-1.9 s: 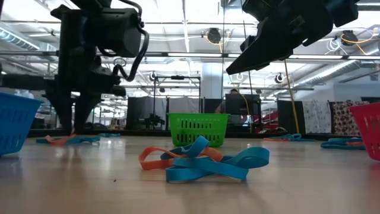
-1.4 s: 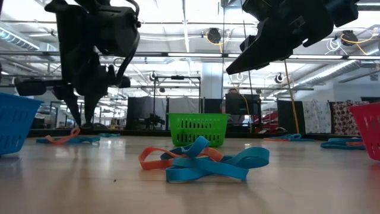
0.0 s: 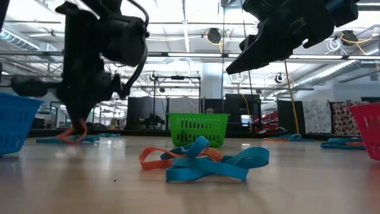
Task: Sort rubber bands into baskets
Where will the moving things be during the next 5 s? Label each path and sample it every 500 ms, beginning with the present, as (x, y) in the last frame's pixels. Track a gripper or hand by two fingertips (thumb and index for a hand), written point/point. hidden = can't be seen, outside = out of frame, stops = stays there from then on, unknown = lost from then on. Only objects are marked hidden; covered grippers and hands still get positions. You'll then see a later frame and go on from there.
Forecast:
orange rubber band: (72, 132) (40, 94) hidden hidden hidden hidden hidden hidden hidden hidden hidden
orange rubber band: (275, 140) (275, 140) (275, 140) (275, 140) (275, 140) (275, 140) (275, 140) (275, 140) (274, 139) (271, 137) (266, 121)
robot's left gripper: (77, 129)/(76, 130) (30, 101)/(30, 101) outside outside outside outside (103, 43)/(97, 41) (150, 39)/(148, 38) (149, 47)/(147, 45) (151, 39)/(149, 37) (151, 39)/(149, 37)
robot's right gripper: (232, 70)/(228, 72) (232, 70)/(228, 73) (231, 69)/(227, 72) (227, 62)/(224, 66) (227, 62)/(224, 66) (228, 72)/(227, 74) (254, 115)/(258, 114) (263, 129)/(268, 129) (258, 141)/(264, 141) (262, 138)/(262, 138) (259, 109)/(259, 109)

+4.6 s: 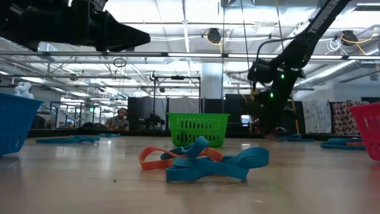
orange rubber band: (271, 137) (265, 118) (244, 88) (220, 39) (214, 28) (211, 27) (211, 32) (184, 26) (21, 36) hidden hidden
robot's left gripper: (151, 38)/(149, 36) (150, 39)/(149, 36) (153, 37)/(149, 33) (183, 30)/(178, 26) (195, 14)/(183, 8) (209, 25)/(200, 19) (206, 24)/(206, 24) (176, 21)/(176, 21) outside outside outside
robot's right gripper: (261, 134)/(261, 134) (260, 106)/(260, 106) (233, 78)/(233, 78) (206, 15)/(206, 15) (206, 4)/(206, 4) (201, 4)/(201, 4) (202, 11)/(202, 11) (203, 58)/(201, 63) (211, 48)/(205, 59) stops

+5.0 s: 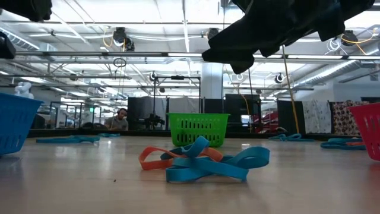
hand on the left: outside outside outside outside (12, 130)/(89, 113) (6, 131)/(98, 113) (21, 53)/(110, 83) outside (24, 15)/(107, 74) outside outside
robot's left gripper: outside (93, 78)/(88, 74) (179, 85)/(180, 84) (201, 115)/(202, 115) (199, 132)/(199, 132) (199, 134)/(200, 134) (204, 125)/(204, 125) (202, 137)/(202, 137) (204, 131)/(204, 131) (206, 97)/(206, 97) (205, 121)/(205, 121)
robot's right gripper: (211, 46)/(204, 58) (230, 55)/(224, 63) (253, 99)/(248, 100) (265, 116)/(260, 113) (258, 116)/(254, 113) (255, 115)/(251, 111) (255, 115)/(252, 112) (255, 115)/(252, 112) (255, 115)/(252, 112) (260, 117)/(255, 115) (260, 117)/(257, 116)

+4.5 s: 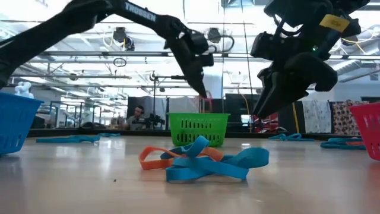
hand on the left: outside outside outside outside (0, 77)/(88, 160) (1, 96)/(95, 182) (1, 82)/(72, 171) (0, 77)/(27, 175) (0, 89)/(11, 184) (0, 119)/(21, 205) (10, 69)/(72, 150)
robot's left gripper: (206, 97)/(206, 97) (205, 121)/(205, 121) (207, 127)/(207, 127) (201, 128)/(201, 129) (198, 132)/(200, 132) (202, 137)/(204, 136) (202, 133)/(204, 133) (200, 134)/(201, 133) (197, 135)/(198, 134) (197, 137)/(198, 136) (198, 138)/(199, 138)
robot's right gripper: (260, 117)/(255, 115) (260, 117)/(257, 116) (260, 118)/(256, 116) (260, 118)/(256, 116) (260, 118)/(256, 116) (259, 117)/(255, 115) (259, 117)/(255, 115) (259, 117)/(255, 115) (258, 116)/(254, 114) (253, 112)/(249, 110) (251, 112)/(247, 110)

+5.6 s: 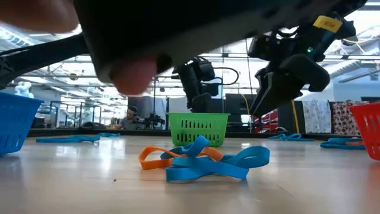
hand on the left: (59, 21)/(133, 89) (22, 67)/(96, 141) outside outside outside outside outside outside outside outside outside
robot's left gripper: (207, 125)/(207, 125) (201, 130)/(204, 130) (201, 124)/(204, 122) (169, 103)/(172, 98) (167, 102)/(168, 95) (162, 117)/(163, 110) (172, 115)/(171, 109) (199, 105)/(196, 103) (215, 96)/(214, 96) stops
robot's right gripper: (255, 116)/(251, 114) (251, 113)/(248, 112) (243, 109)/(242, 106) (228, 106)/(232, 106) (219, 125)/(223, 127) (220, 136)/(225, 137) (221, 132)/(221, 132) (218, 106)/(218, 106) (218, 96)/(218, 96) (220, 97)/(220, 97) (216, 94)/(216, 94)

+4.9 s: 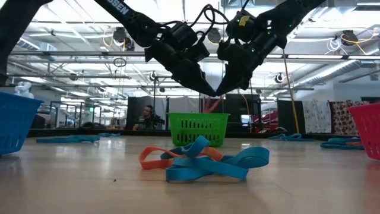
orange rubber band: (211, 105) (209, 103) (206, 102) (129, 67) (15, 42) (11, 57) hidden hidden hidden hidden hidden
robot's left gripper: (216, 96)/(214, 96) (214, 96)/(214, 96) (211, 95)/(211, 95) (130, 74)/(130, 74) (11, 45)/(11, 45) outside outside outside outside (54, 56)/(40, 39) (149, 122)/(137, 122)
robot's right gripper: (216, 94)/(216, 94) (216, 94)/(216, 94) (217, 93)/(217, 96) (226, 111)/(227, 114) (220, 108)/(220, 112) (223, 110)/(223, 114) (231, 116)/(229, 119) (233, 118)/(232, 121) (233, 118)/(232, 121) (233, 118)/(232, 121) (237, 121)/(236, 124)

